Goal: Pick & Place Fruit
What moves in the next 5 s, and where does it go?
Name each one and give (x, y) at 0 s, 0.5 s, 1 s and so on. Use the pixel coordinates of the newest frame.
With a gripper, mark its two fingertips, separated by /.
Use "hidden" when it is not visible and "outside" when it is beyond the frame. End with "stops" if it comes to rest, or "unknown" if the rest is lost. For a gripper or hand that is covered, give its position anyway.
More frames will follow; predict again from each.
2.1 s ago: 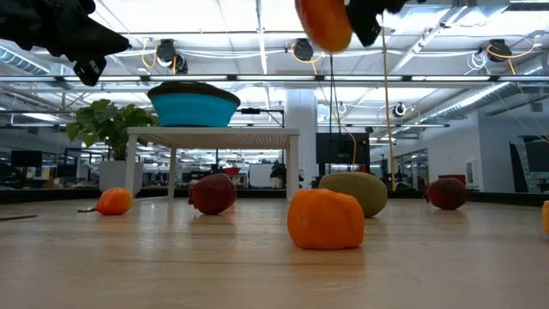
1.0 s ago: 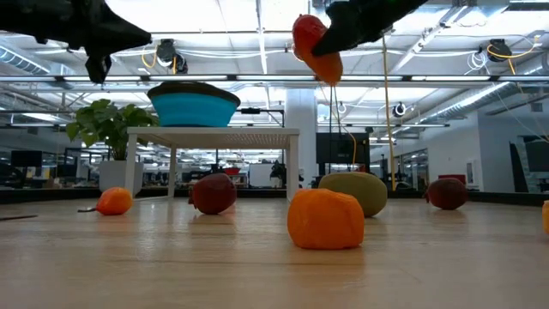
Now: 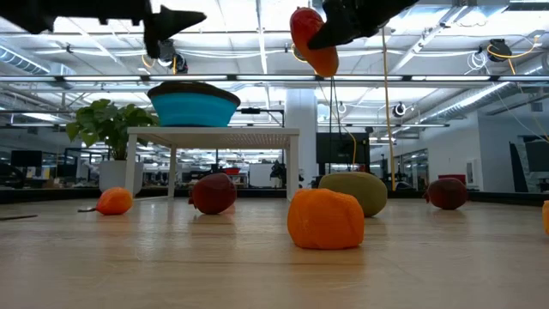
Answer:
red-orange mango: (314, 42) (311, 39) (311, 40) (308, 33) (304, 24) (304, 26) (305, 27) (302, 22) (274, 18) (263, 20) (258, 23)
robot's left gripper: (209, 13)/outside outside (293, 8)/outside (288, 15)/outside (292, 15)/outside (295, 12)/outside (295, 12)/outside (294, 11)/outside (262, 4)/outside (241, 30)/(252, 17) (239, 33)/(248, 14)
robot's right gripper: (311, 46)/(324, 42) (308, 44)/(321, 40) (308, 43)/(320, 40) (307, 38)/(319, 36) (300, 24)/(312, 25) (298, 23)/(313, 27) (297, 24)/(315, 29) (305, 30)/(324, 30) (328, 36)/(343, 38) (344, 46)/(349, 51) (359, 54)/(359, 54)

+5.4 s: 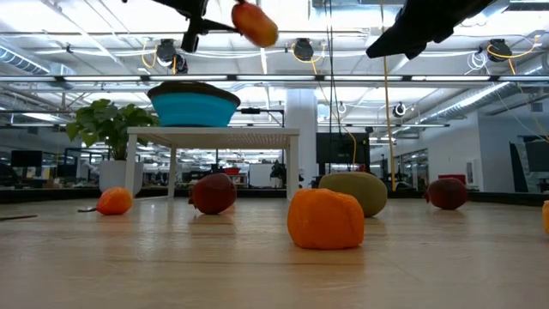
red-orange mango: (255, 25) (250, 32) (232, 44) (208, 53) (202, 67) (202, 84) (200, 92) (199, 97) (199, 98) (199, 99) hidden
robot's left gripper: (244, 26)/(249, 5) (241, 29)/(248, 10) (222, 27)/(231, 15) (200, 43)/(211, 39) (202, 56)/(210, 58) (207, 73)/(207, 81) (203, 82)/(202, 88) (200, 87)/(200, 91) (201, 89)/(200, 94) (202, 86)/(200, 93) (206, 51)/(209, 54)

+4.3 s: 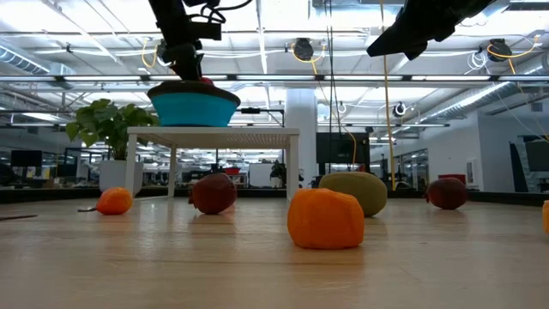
robot's left gripper: (202, 89)/(200, 94) (198, 74)/(197, 82) (217, 35)/(220, 32) (226, 15)/(227, 14) outside outside (269, 17)/(270, 17) (224, 35)/(224, 34) (171, 21)/(171, 21) (139, 30)/(138, 30) (119, 35)/(118, 34)
robot's right gripper: (369, 53)/(369, 53) (369, 53)/(369, 53) (369, 53)/(369, 53) (371, 57)/(371, 57) (392, 57)/(392, 57) (417, 59)/(417, 59) (449, 46)/(449, 46) (439, 30)/(439, 30) (386, 32)/(386, 32) (342, 54)/(342, 54) (335, 80)/(335, 80)

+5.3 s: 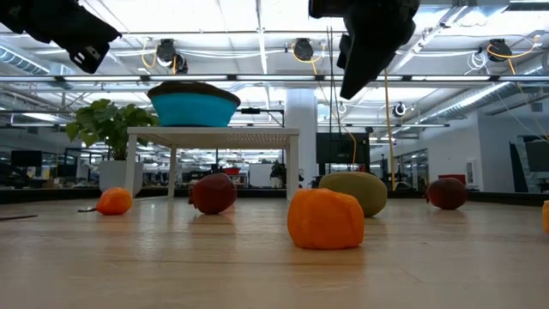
green-brown kiwi: (353, 195) (353, 195) (353, 195) (353, 195) (353, 195) (353, 195) (353, 195) (340, 163) (305, 84) (264, 7) (260, 0)
robot's left gripper: (117, 35)/(116, 34) (117, 37)/(115, 36) (116, 36)/(115, 35) (117, 36)/(116, 35) (117, 36)/(116, 35) (117, 37)/(117, 36) (117, 36)/(117, 36) (118, 37)/(116, 35) (115, 46)/(113, 44) (113, 52)/(111, 50) (113, 52)/(110, 50)
robot's right gripper: (347, 96)/(347, 97) (345, 91)/(343, 106) (344, 96)/(342, 121) (339, 130)/(339, 147) (339, 155)/(340, 167) (338, 171)/(342, 182) (348, 210)/(352, 213) (351, 205)/(353, 209) (281, 68)/(292, 102) outside/(252, 10) outside

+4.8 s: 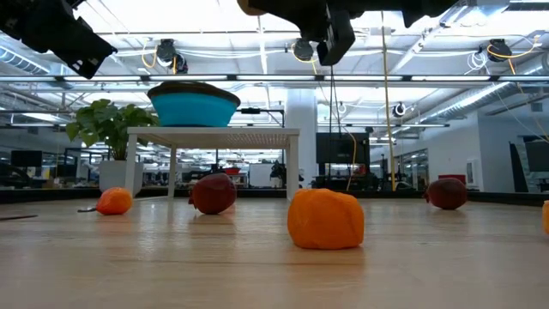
green-brown kiwi: (259, 0) (262, 0) (265, 15) (271, 29) (281, 47) (287, 67) (290, 73) (285, 62) (278, 42) stops
robot's left gripper: (113, 52)/(111, 50) (113, 52)/(110, 50) (115, 44)/(113, 41) (141, 1)/outside outside outside (242, 1)/outside (245, 31)/(255, 1) (253, 50)/(266, 25) (270, 48)/(284, 18) (278, 50)/(292, 24)
robot's right gripper: outside outside/(249, 14) outside/(250, 23) (256, 36)/(264, 36) (268, 57)/(277, 50) (281, 86)/(285, 75) (282, 88)/(285, 76) (274, 72)/(279, 60) (267, 58)/(272, 47) stops

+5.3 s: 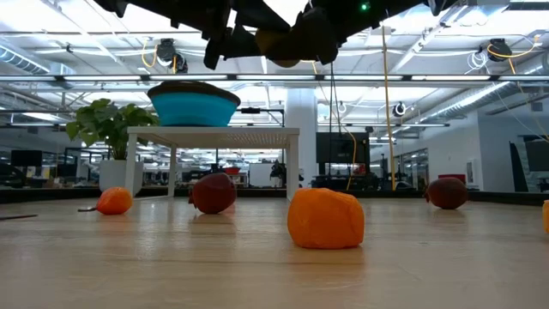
green-brown kiwi: (279, 45) (278, 45) (245, 43) (211, 40) (197, 64) (193, 79) hidden hidden hidden hidden hidden
robot's left gripper: (280, 46)/(290, 29) (279, 47)/(288, 30) (243, 41)/(252, 33) (209, 38)/(221, 37) (195, 61)/(208, 62) (182, 86)/(194, 87) (181, 98)/(193, 97) (180, 105)/(192, 104) (178, 105)/(194, 104) (188, 71)/(204, 67) (204, 46)/(210, 41)
robot's right gripper: (266, 54)/(273, 47) (266, 59)/(277, 55) (271, 71)/(282, 73) (266, 73)/(270, 78) (265, 77)/(265, 78) (265, 81)/(265, 81) (265, 81)/(265, 81) (265, 81)/(265, 81) (265, 81)/(265, 81) (265, 81)/(265, 81) (275, 94)/(275, 94)

